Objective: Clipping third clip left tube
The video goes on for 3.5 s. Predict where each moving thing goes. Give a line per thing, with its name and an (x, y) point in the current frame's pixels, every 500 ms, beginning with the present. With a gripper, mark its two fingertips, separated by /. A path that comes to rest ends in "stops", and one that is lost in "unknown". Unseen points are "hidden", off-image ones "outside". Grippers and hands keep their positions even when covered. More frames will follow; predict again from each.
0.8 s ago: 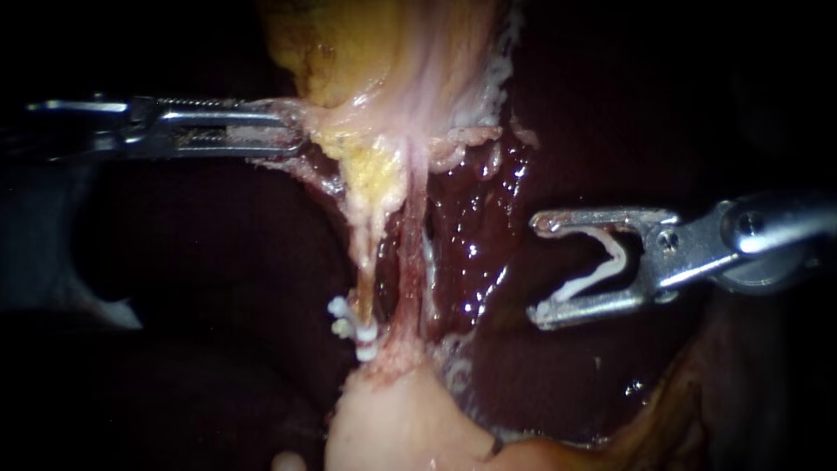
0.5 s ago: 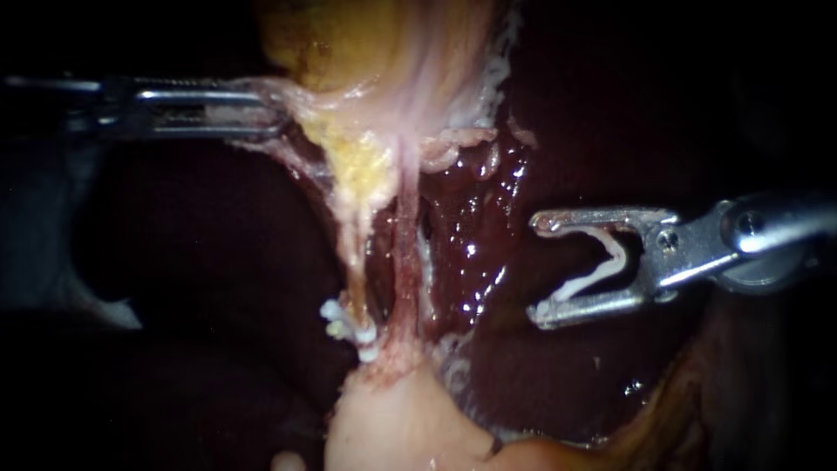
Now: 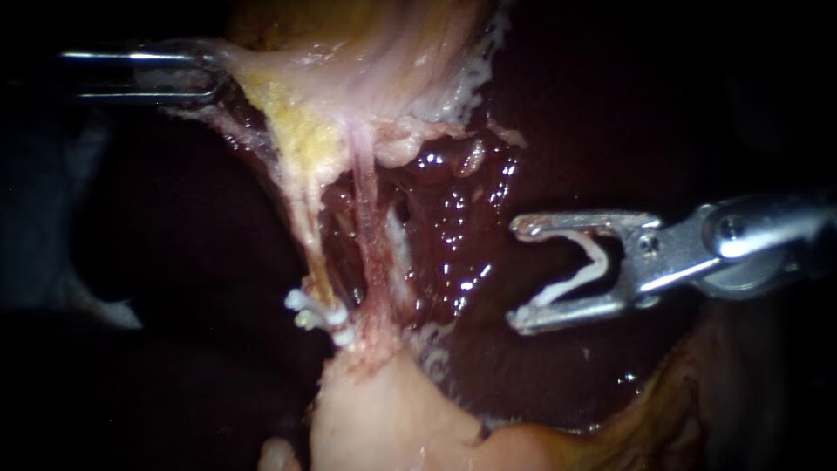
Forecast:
white surgical clip: (572, 268) (459, 276) (420, 260) (382, 244) (341, 241) (309, 246) (298, 237) (290, 237)
left gripper: (221, 64)/(218, 92) (233, 71)/(230, 98) (234, 72)/(232, 100) (236, 73)/(233, 101) stops
right gripper: (513, 226)/(510, 322) (399, 239)/(400, 334) (366, 227)/(362, 313) (332, 214)/(324, 292) (294, 214)/(284, 289) (260, 218)/(250, 293) (250, 209)/(235, 277) (245, 218)/(221, 272)

